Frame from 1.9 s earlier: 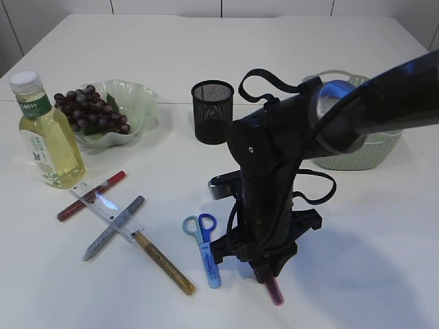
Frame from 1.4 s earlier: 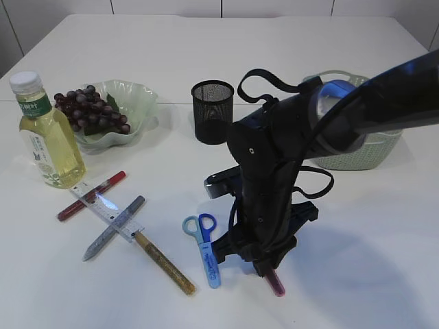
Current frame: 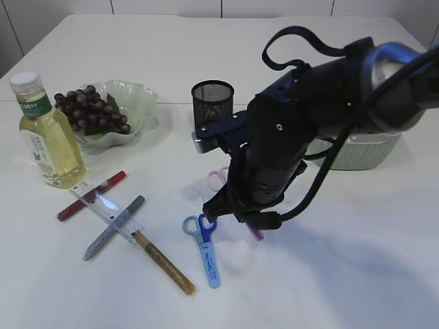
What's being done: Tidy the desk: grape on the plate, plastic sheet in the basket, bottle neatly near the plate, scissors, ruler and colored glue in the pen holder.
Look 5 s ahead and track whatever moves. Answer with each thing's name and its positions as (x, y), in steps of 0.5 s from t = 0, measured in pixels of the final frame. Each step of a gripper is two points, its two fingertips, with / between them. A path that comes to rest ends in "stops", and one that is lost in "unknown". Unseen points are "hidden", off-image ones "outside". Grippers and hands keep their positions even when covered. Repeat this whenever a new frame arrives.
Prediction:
pink scissors: (238, 202) (226, 151) (214, 99) (208, 66) (209, 57) (210, 47) (209, 53) (209, 61) (209, 62) (210, 64) (211, 67)
robot's right gripper: (238, 216)/(247, 210) (215, 178)/(225, 173) (217, 124)/(227, 120) (207, 61)/(216, 58) (204, 51)/(213, 48) (204, 56)/(213, 53) (208, 66)/(216, 64) (207, 72)/(215, 69) (207, 72)/(215, 69) (210, 73)/(218, 70) (211, 79)/(219, 76)

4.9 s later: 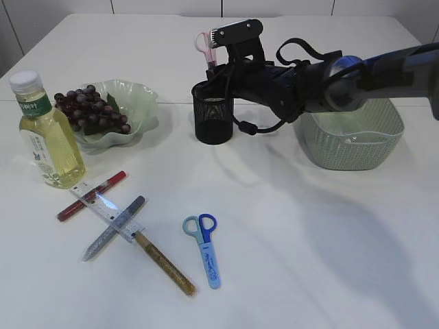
pink scissors: (211, 66) (211, 75) (208, 105) (209, 108) stops
robot's right gripper: (211, 77)/(219, 73) (210, 82)/(218, 79) (209, 83)/(219, 79) (214, 89)/(226, 86) (227, 74)/(241, 72) (242, 93)/(258, 90) (214, 102)/(233, 101) (193, 122)/(214, 119) (239, 188)/(261, 183) (240, 199)/(262, 195) (225, 245)/(247, 239)

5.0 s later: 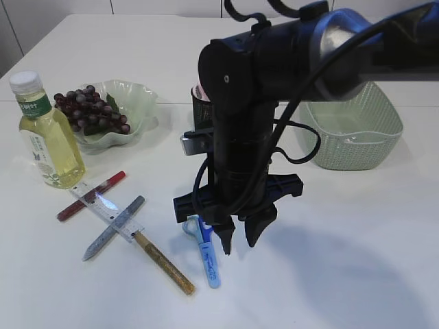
robot's right gripper: (225, 247)/(247, 241) (202, 257)/(224, 251) (195, 253)/(215, 247) (194, 253)/(213, 247) (198, 256)/(216, 250) (188, 244)/(207, 238) (195, 246)/(213, 240) (193, 248)/(214, 241) (191, 248)/(216, 240) (195, 257)/(220, 247) (195, 256)/(219, 247)

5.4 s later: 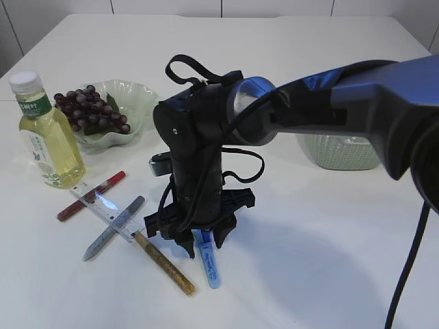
blue scissors: (205, 248) (205, 248) (205, 248) (205, 248) (205, 248) (205, 248) (207, 253) (210, 258) (211, 259) (209, 257) (208, 256)
robot's right gripper: (190, 252)/(215, 244) (190, 252)/(214, 243) (191, 253)/(215, 244) (192, 253)/(216, 244) (193, 256)/(218, 247) (198, 254)/(212, 249) (198, 254)/(211, 249) (203, 264)/(217, 258) (204, 265)/(217, 258) (200, 262)/(214, 255) (200, 262)/(213, 255)

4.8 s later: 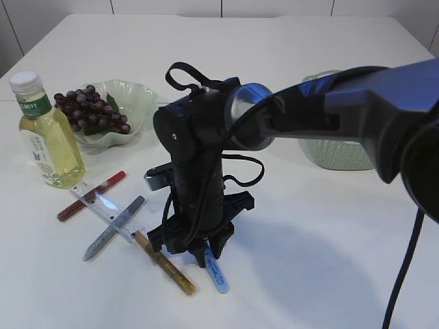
blue scissors: (208, 256) (208, 256) (208, 256) (208, 256) (209, 255) (211, 255) (206, 242) (196, 222) (188, 196) (189, 149) (202, 84)
robot's right gripper: (200, 262)/(213, 255) (201, 261)/(212, 255) (201, 261)/(211, 255) (201, 261)/(211, 255) (200, 261)/(212, 255) (205, 259)/(217, 253) (205, 258)/(216, 250) (191, 237)/(203, 229) (179, 199)/(192, 192) (176, 166)/(188, 159) (199, 95)/(212, 90)

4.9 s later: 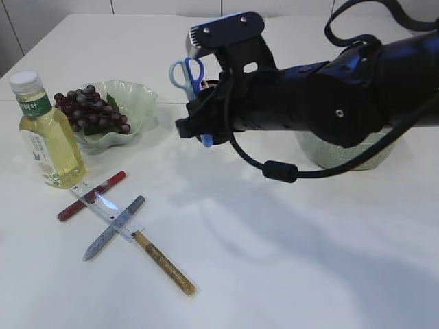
blue scissors: (195, 99) (221, 37) (207, 39) (208, 49) (214, 54) (214, 57) (215, 61) (213, 82) (212, 104) stops
robot's right gripper: (192, 113)/(204, 107) (217, 46)/(229, 42) (197, 50)/(208, 46) (207, 57)/(217, 53) (208, 59)/(218, 55) (208, 59)/(218, 56) (209, 63)/(219, 60) (207, 72)/(217, 69) (206, 77)/(219, 73) (206, 79)/(224, 74) (226, 60)/(243, 57)

